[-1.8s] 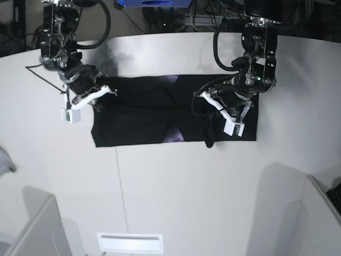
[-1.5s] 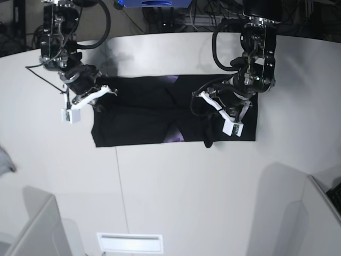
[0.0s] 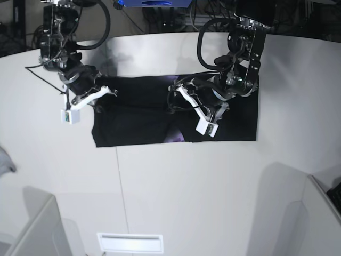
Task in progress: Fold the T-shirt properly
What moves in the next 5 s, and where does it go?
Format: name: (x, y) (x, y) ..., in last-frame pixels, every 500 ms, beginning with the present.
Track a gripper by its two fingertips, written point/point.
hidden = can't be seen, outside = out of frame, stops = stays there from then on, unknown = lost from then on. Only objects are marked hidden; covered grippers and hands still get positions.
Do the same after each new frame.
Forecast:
black T-shirt with sun print: (175, 110) (175, 110) (175, 110) (175, 110) (175, 110) (175, 110) (175, 110) (178, 110) (192, 110) (203, 111) (210, 111)
robot's left gripper: (188, 117)/(167, 111) (257, 119)/(257, 119) (294, 97)/(294, 97) (292, 98)/(292, 98) (279, 98)/(279, 98) (267, 109)/(267, 109) (242, 114)/(242, 114) (237, 115)/(237, 115) (245, 114)/(245, 114) (248, 113)/(248, 113) (248, 109)/(248, 109)
robot's right gripper: (106, 115)/(105, 115) (117, 124)/(100, 114) (99, 131)/(83, 120) (104, 125)/(88, 117) (115, 122)/(98, 115) (106, 117)/(105, 116) (113, 118)/(111, 118) (128, 128)/(126, 128) (169, 131)/(166, 132) (194, 131)/(192, 131) (223, 126)/(221, 127)

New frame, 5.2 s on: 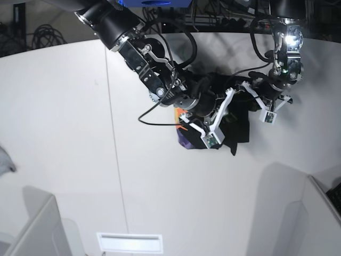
robot's left gripper: (249, 108)/(249, 108) (252, 105)/(252, 105) (270, 98)/(270, 98) (324, 70)/(324, 70) (321, 66)/(321, 66) (321, 66)/(321, 66) (300, 80)/(300, 80) (281, 108)/(267, 106) (268, 112)/(247, 114) (251, 116)/(233, 119) (237, 114)/(233, 114)
robot's right gripper: (233, 124)/(231, 124) (231, 126)/(229, 127) (238, 125)/(236, 126) (232, 122)/(230, 122) (244, 118)/(224, 124) (285, 108)/(268, 122) (220, 136)/(220, 136) (142, 129)/(142, 129) (142, 118)/(142, 118) (141, 114)/(140, 114) (97, 107)/(97, 107)

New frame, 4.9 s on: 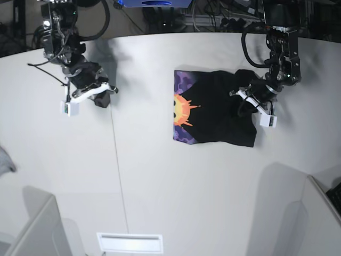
black T-shirt with sun print: (215, 108) (205, 110) (194, 113) (180, 107) (171, 103) (168, 102) (166, 105) stops
robot's left gripper: (236, 114)/(232, 114) (224, 124)/(220, 122) (201, 131)/(199, 127) (178, 128)/(177, 123) (164, 124)/(164, 119) (158, 121)/(158, 116) (158, 133)/(159, 117) (154, 172)/(147, 142) (208, 144)/(208, 144) (253, 80)/(253, 80) (260, 28)/(260, 28)
robot's right gripper: (105, 110)/(104, 110) (71, 94)/(71, 94) (58, 80)/(57, 80) (58, 74)/(58, 74) (60, 73)/(60, 73) (60, 74)/(60, 73) (61, 74)/(61, 73) (61, 74)/(61, 74) (66, 77)/(65, 77) (74, 57)/(73, 57) (76, 16)/(75, 16)

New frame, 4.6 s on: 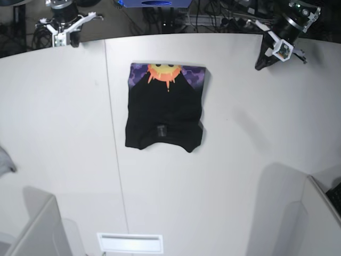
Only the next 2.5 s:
robot's left gripper: (256, 69)/(256, 69) (262, 22)/(262, 22) outside outside outside (219, 14)/(219, 14)
robot's right gripper: (75, 50)/(74, 50) (76, 9)/(75, 9) outside outside outside outside

